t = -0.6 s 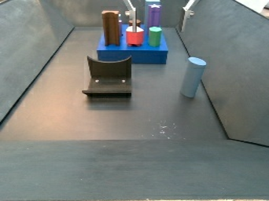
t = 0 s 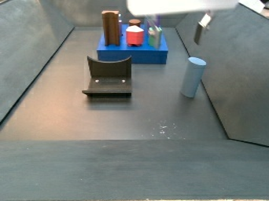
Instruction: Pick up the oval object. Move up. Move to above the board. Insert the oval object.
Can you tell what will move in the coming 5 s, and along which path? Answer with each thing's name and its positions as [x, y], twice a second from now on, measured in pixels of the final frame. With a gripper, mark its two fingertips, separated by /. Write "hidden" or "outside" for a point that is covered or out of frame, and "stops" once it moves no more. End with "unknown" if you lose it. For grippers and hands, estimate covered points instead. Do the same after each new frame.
light blue oval peg: [193, 78] [193, 78] [193, 78] [192, 78] [192, 79] [192, 73] [195, 57] [195, 35] [194, 12] [194, 2] hidden
gripper: [160, 48]/[195, 44] [179, 67]/[207, 59] [181, 80]/[206, 70] [188, 78]/[199, 73] [187, 79]/[199, 74] [187, 74]/[199, 70] [191, 57]/[203, 52] [190, 34]/[203, 30] [191, 1]/outside outside outside

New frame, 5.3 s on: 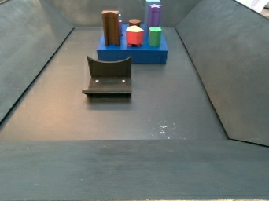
light blue oval peg: hidden hidden hidden hidden hidden hidden hidden [131, 12] [132, 14] [134, 18] [134, 20]
gripper: outside outside outside outside outside outside outside [127, 9]/[130, 12] [129, 9]/[129, 12] [133, 9]/[132, 12] [136, 21]/[134, 24]

